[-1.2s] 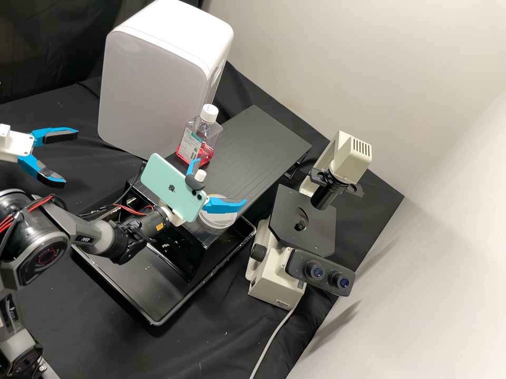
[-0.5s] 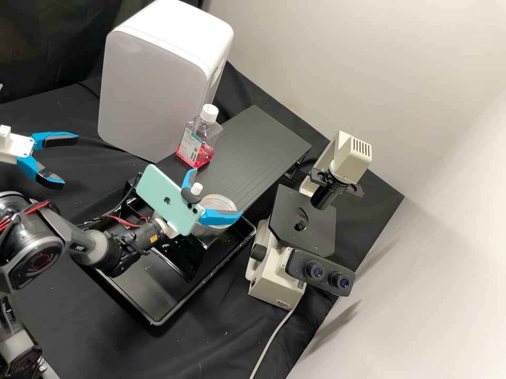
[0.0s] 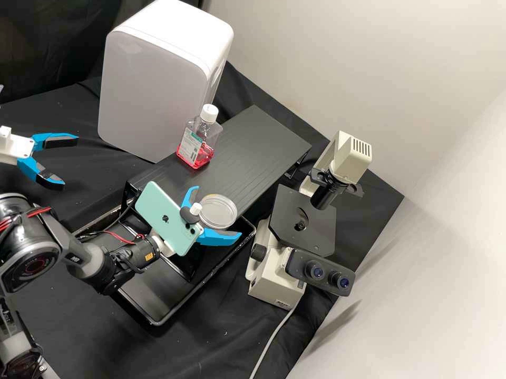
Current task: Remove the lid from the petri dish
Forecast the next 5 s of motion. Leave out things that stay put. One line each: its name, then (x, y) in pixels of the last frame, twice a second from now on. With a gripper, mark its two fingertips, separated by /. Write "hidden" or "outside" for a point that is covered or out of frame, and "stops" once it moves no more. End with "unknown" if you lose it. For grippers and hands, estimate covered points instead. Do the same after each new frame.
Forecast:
clear petri dish with lid: (217, 212) (217, 212) (217, 212) (217, 212) (217, 212) (217, 210) (216, 208) (213, 205) stops
right gripper: (198, 187)/(241, 234) (203, 188)/(245, 234) (204, 182)/(246, 229) (205, 180)/(246, 226) (207, 181)/(245, 223) (211, 183)/(243, 219) (216, 186)/(240, 215) (220, 188)/(237, 209) (218, 186)/(237, 208) (211, 180)/(240, 210) (203, 175)/(240, 213)

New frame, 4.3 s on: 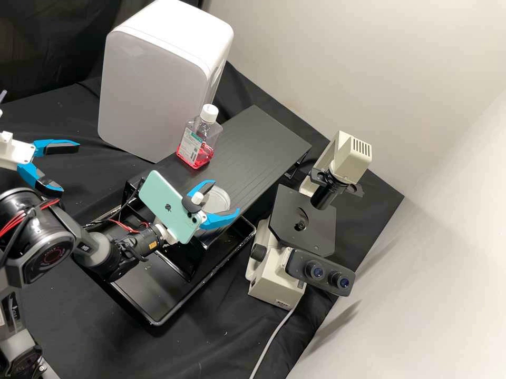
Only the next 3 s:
right gripper: (214, 182)/(240, 209) (206, 177)/(240, 212) (198, 172)/(240, 215) (192, 172)/(236, 216) stops

